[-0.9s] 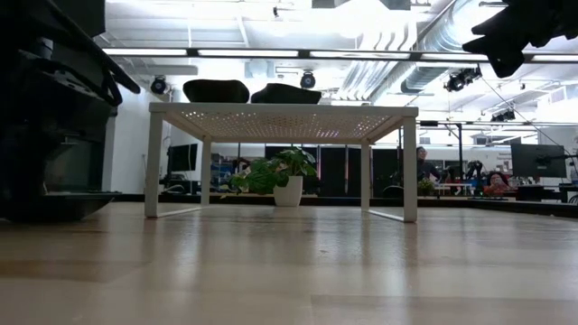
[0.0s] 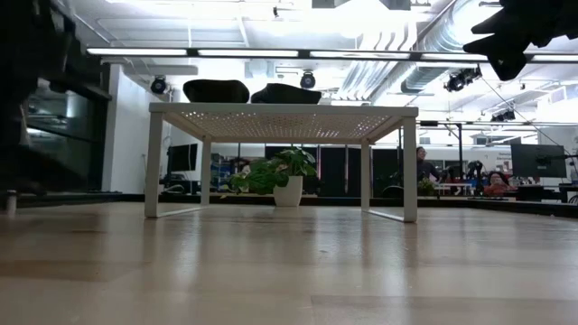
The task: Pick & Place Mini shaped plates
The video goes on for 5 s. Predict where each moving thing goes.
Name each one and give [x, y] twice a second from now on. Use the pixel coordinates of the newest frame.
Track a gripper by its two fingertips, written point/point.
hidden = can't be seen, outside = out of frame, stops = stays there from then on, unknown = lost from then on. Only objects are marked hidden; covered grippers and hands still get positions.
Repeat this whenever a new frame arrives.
small black shaped plate: [34, 171] [113, 32] [185, 38] [215, 60] [219, 60] [220, 61] [221, 68] [219, 78] [213, 82] [216, 88] [217, 89]
robot's left gripper: outside [82, 25]/[82, 25] [161, 27]/[161, 27] [190, 54]/[190, 54] [194, 56]/[194, 56] [194, 57]/[194, 57] [197, 65]/[197, 65] [194, 69]/[194, 69] [196, 69]/[189, 70] [212, 68]/[198, 71] [209, 42]/[202, 45]
robot's right gripper: [469, 32]/[462, 48] [471, 35]/[464, 51] [471, 35]/[464, 51] [471, 35]/[464, 51] [472, 37]/[464, 53] [472, 38]/[464, 53] [472, 38]/[464, 53] [472, 38]/[465, 53] [473, 39]/[465, 54] [474, 10]/[464, 25] [463, 12]/[457, 23]

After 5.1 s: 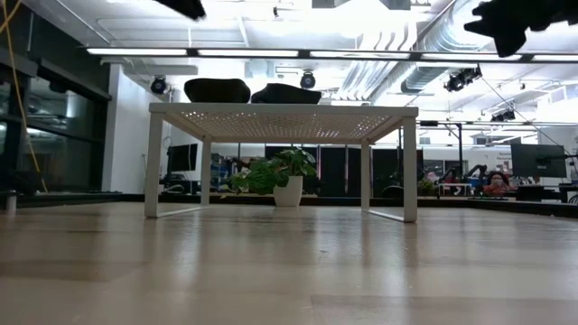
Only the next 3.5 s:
robot's left gripper: [206, 23]/[201, 25] [168, 26]/[166, 27] [153, 37]/[152, 38] [155, 47]/[154, 48] [158, 84]/[157, 85] stops
robot's right gripper: [468, 14]/[461, 26] [454, 31]/[447, 45] [448, 48]/[441, 60] [446, 64]/[440, 75] [445, 88]/[440, 98] stops

